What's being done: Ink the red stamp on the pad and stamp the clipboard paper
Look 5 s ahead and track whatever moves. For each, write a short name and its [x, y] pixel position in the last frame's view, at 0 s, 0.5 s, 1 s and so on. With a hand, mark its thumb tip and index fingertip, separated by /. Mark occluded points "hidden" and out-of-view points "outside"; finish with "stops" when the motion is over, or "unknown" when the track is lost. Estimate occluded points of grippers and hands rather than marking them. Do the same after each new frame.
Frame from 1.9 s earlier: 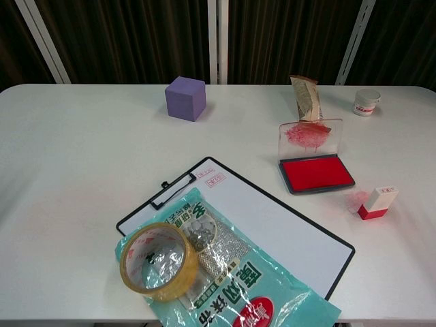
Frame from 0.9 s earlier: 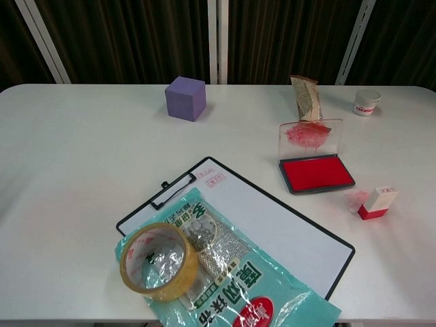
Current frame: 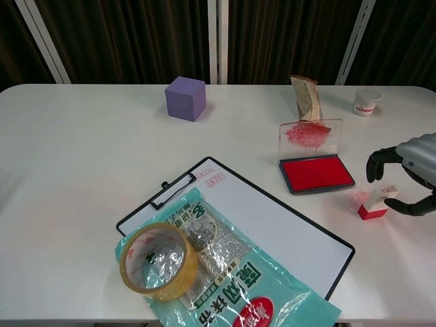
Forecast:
red and white stamp: [377, 203] [377, 203] [375, 197] [355, 158] [335, 155] [327, 160] [325, 163] [326, 163] [321, 144] [279, 146] [247, 168]
right robot hand: [386, 201]/[371, 181] [383, 203]/[373, 188] [379, 200]/[375, 187] [356, 161]/[353, 148] [337, 155]/[330, 144] [329, 160]/[321, 150] [326, 164]/[320, 153] [327, 165]/[320, 154] [323, 146]/[315, 135] [282, 148]/[274, 138] [250, 170]/[240, 160]

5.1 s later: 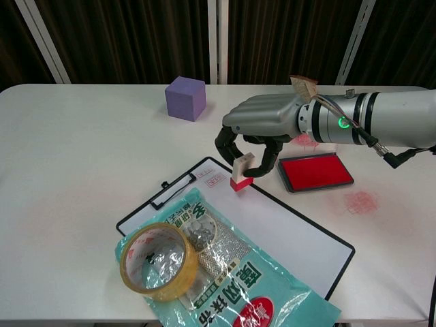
red and white stamp: [243, 172] [227, 172] [223, 177] [223, 176] [224, 178] [222, 178] [222, 176] [223, 163] [274, 150] [360, 181] [368, 190]
right robot hand: [245, 174]/[235, 164] [228, 172]/[219, 164] [225, 178]/[215, 170] [224, 177]/[215, 169] [225, 179]/[216, 171] [224, 181]/[214, 173] [223, 180]/[213, 172] [224, 166]/[215, 158] [275, 154]/[267, 145] [362, 185]/[353, 175] [369, 195]/[360, 185]

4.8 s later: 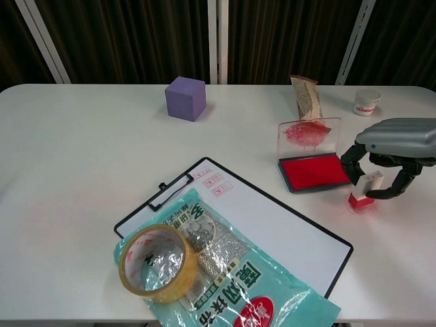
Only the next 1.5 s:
right robot hand: [367, 194]/[358, 184] [372, 196]/[363, 187] [374, 198]/[365, 189] [377, 196]/[359, 187]

